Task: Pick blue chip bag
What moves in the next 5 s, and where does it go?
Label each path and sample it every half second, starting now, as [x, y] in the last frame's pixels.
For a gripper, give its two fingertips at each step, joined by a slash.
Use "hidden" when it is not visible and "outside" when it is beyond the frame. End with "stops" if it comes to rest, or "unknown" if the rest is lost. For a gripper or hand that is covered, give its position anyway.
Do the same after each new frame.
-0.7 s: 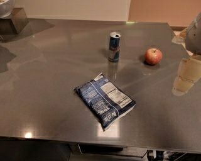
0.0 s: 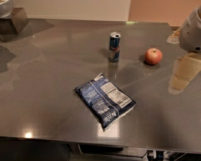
blue chip bag: [105, 100] [105, 100] [105, 100] [105, 100] [105, 100] [105, 100] [105, 100] [104, 101] [103, 104] [101, 108] [103, 107]
robot gripper: [173, 92]/[168, 41] [153, 98]/[149, 48] [135, 106]/[133, 58] [119, 113]/[119, 67] [109, 112]/[110, 69] [102, 111]/[104, 71] [99, 111]/[102, 73] [98, 110]/[101, 77] [99, 103]/[101, 85] [100, 96]/[101, 90] [103, 89]/[103, 86]

